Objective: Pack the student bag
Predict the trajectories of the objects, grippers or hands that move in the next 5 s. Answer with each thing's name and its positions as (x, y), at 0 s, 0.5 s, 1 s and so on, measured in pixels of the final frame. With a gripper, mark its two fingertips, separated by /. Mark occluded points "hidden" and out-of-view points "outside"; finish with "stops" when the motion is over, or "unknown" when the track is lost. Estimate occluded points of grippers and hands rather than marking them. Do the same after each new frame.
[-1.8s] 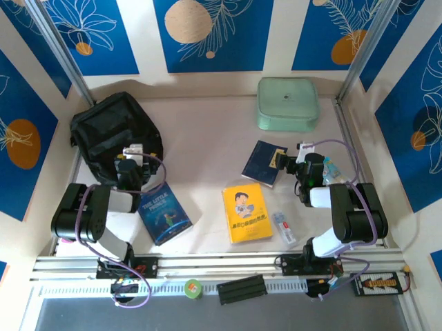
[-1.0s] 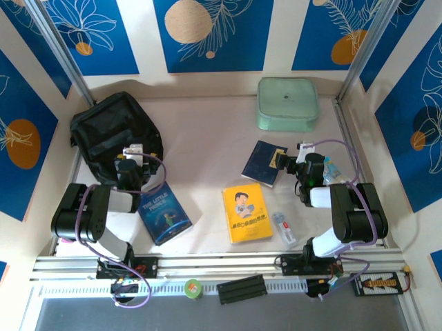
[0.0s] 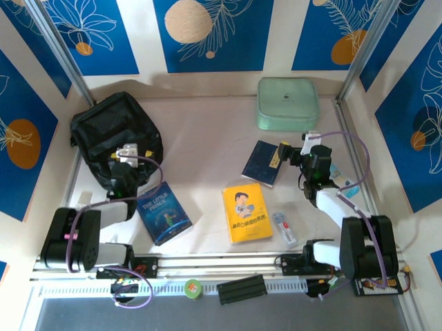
black backpack: (117, 140) (117, 140) (131, 138) (145, 136) (159, 135) (176, 137) (185, 138) (192, 141) (201, 142) (204, 141) (206, 141)
blue Little Prince book: (163, 213) (163, 213) (163, 213) (163, 213) (163, 213) (162, 214) (162, 216) (165, 221) stops
robot's left gripper: (121, 154)/(146, 153) (123, 137)/(147, 131) (134, 124)/(155, 114) (151, 119)/(164, 113) (198, 122)/(210, 121) (187, 131)/(204, 126) (179, 171)/(188, 168) (194, 184)/(200, 183) (197, 172)/(209, 172) (212, 166)/(222, 160) (224, 167)/(232, 159)
robot's right gripper: (285, 144)/(309, 144) (283, 136)/(302, 145) (261, 146)/(279, 152) (244, 148)/(263, 152) (245, 149)/(265, 156) (241, 152)/(260, 161) (211, 157)/(225, 165) (219, 154)/(227, 159) (229, 152)/(237, 158) (238, 154)/(245, 160) (241, 154)/(249, 160)

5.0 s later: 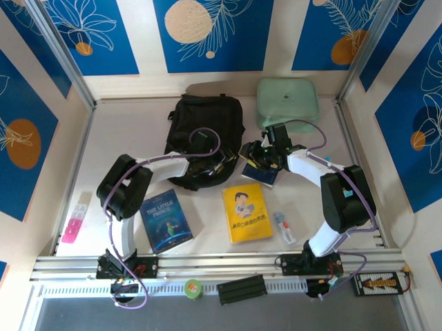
robot's left gripper: (224, 167)/(232, 158) (227, 160)/(232, 153) (227, 161)/(233, 154) (230, 158)/(232, 156) (226, 159)/(226, 159) (225, 157)/(225, 157) (221, 160)/(221, 159) (203, 168)/(204, 167) (214, 165)/(223, 162) (226, 163)/(231, 160) (227, 161)/(228, 161)
robot's right gripper: (241, 154)/(249, 160) (239, 158)/(245, 162) (236, 164)/(238, 166) (232, 168)/(234, 169) (238, 168)/(241, 170) (237, 150)/(244, 156) (234, 147)/(238, 150) stops

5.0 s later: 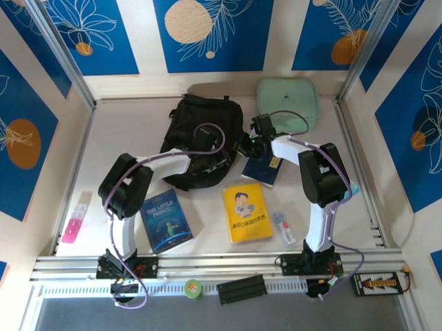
black backpack: (203, 141) (203, 141) (203, 140) (208, 139) (210, 137) (212, 136) (214, 134) (211, 132) stops
robot's left gripper: (227, 161)/(228, 161) (215, 166)/(215, 166) (190, 172)/(191, 172) (213, 165)/(213, 165) (223, 165)/(223, 165) (213, 168)/(213, 168) (182, 171)/(183, 171) (183, 168)/(185, 168) (181, 168)/(192, 170) (188, 170)/(195, 173) (189, 165)/(189, 165)
robot's right gripper: (236, 149)/(237, 150) (237, 150)/(238, 151) (238, 148)/(238, 149) (244, 144)/(255, 154) (232, 159)/(244, 174) (236, 164)/(237, 166) (241, 161)/(241, 161) (240, 147)/(250, 155) (225, 162)/(236, 172) (219, 160)/(230, 170) (216, 157)/(227, 167)

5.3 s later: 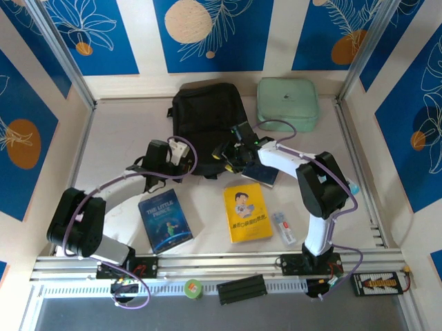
black backpack: (210, 130) (203, 132) (200, 134) (200, 134) (201, 136) (201, 136) (201, 136) (198, 133) (191, 126) stops
robot's left gripper: (187, 168)/(188, 168) (196, 176)/(196, 176) (184, 172)/(185, 172) (195, 162)/(195, 162) (202, 172)/(202, 172) (197, 170)/(197, 171) (184, 169)/(185, 169) (176, 162)/(176, 162) (145, 152)/(166, 153) (150, 202)/(169, 195) (170, 211)/(183, 202)
robot's right gripper: (217, 156)/(228, 166) (232, 160)/(232, 160) (237, 158)/(238, 158) (230, 148)/(243, 159) (220, 154)/(230, 168) (224, 168)/(226, 170) (227, 168)/(227, 168) (223, 165)/(224, 165) (202, 153)/(207, 158) (206, 162)/(223, 167) (205, 181)/(223, 183)

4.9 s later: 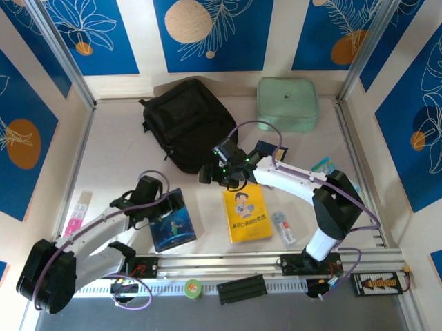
blue Little Prince book: (170, 220) (182, 203) (182, 203) (182, 203) (182, 203) (183, 203) (185, 200) (187, 197) (182, 183) (176, 167) (178, 150)
robot's left gripper: (166, 214)/(181, 205) (177, 194)/(189, 184) (153, 195)/(172, 185) (158, 210)/(171, 202) (163, 214)/(171, 209) (164, 213)/(173, 208) (165, 213)/(175, 205) (170, 200)/(177, 195) (175, 200)/(178, 197) (165, 186)/(166, 185) (173, 147)/(173, 146)
robot's right gripper: (204, 179)/(222, 181) (205, 187)/(222, 188) (196, 192)/(209, 192) (199, 197)/(205, 197) (199, 197)/(203, 197) (200, 197)/(203, 197) (200, 197)/(202, 197) (203, 195)/(205, 195) (204, 195)/(206, 195) (205, 181)/(216, 181) (222, 158)/(233, 170)

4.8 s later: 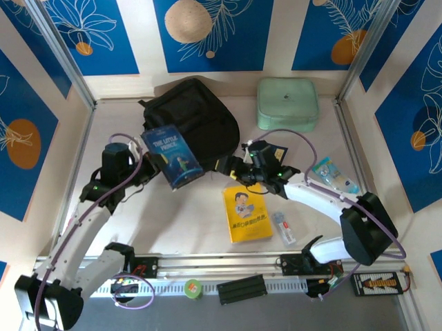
black backpack: (191, 125) (191, 125) (191, 125) (191, 125) (191, 125) (191, 125) (175, 139) (166, 148) stops
blue Little Prince book: (173, 157) (187, 141) (199, 133) (208, 135) (217, 137) (240, 148) (232, 159) (239, 156) (252, 154) (257, 158) (258, 160)
robot's left gripper: (165, 161)/(166, 160) (186, 142)/(187, 141) (191, 135)/(191, 134) (189, 134)/(189, 133) (177, 147)/(187, 135) (187, 145)/(202, 140) (186, 166)/(199, 164) (172, 179)/(187, 178) (187, 176)/(199, 182) (196, 179)/(202, 184) (198, 180)/(199, 181)
robot's right gripper: (218, 167)/(230, 173) (223, 146)/(227, 162) (215, 139)/(215, 156) (211, 136)/(210, 144) (222, 142)/(222, 144) (249, 152)/(251, 154) (251, 166)/(252, 167) (247, 164)/(249, 166) (267, 158)/(268, 160) (268, 162)/(269, 164) (268, 163)/(270, 165)

